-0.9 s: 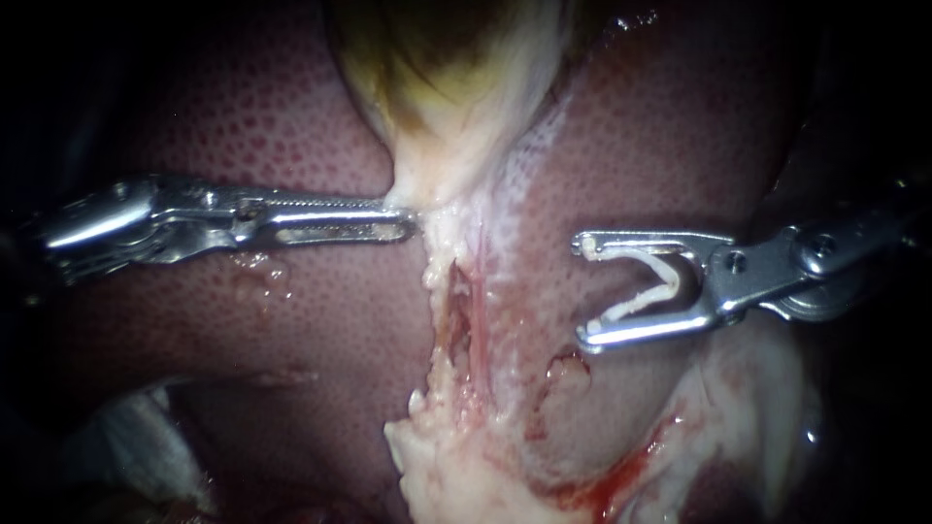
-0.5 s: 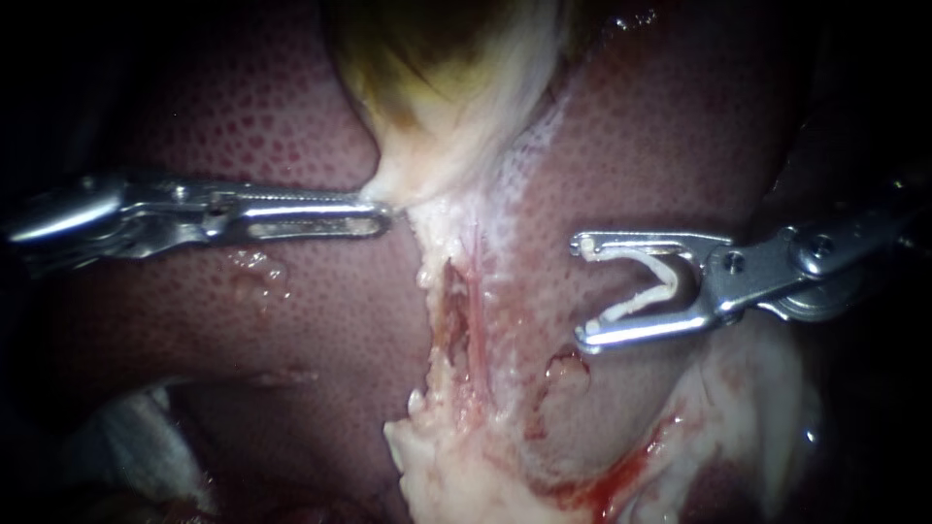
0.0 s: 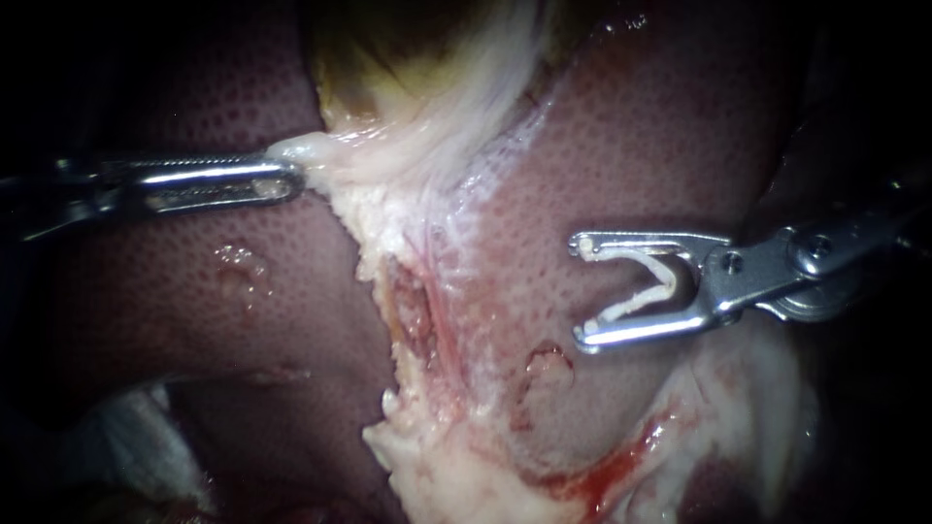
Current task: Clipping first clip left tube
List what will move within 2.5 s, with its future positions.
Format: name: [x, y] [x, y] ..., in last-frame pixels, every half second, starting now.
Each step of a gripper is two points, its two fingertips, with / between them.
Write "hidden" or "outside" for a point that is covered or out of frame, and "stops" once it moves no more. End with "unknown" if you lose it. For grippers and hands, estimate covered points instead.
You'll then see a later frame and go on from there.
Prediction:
white surgical clip: [636, 285] [537, 312] [447, 343] [405, 367] [392, 371] [387, 371]
left gripper: [296, 169]/[300, 186] [302, 173]/[306, 190] [306, 178]/[310, 194] [311, 181]/[314, 197] stops
right gripper: [572, 245]/[577, 339] [484, 275]/[484, 360] [415, 309]/[402, 386] [366, 337]/[363, 410] [348, 360]/[348, 398] [342, 373]/[342, 386]

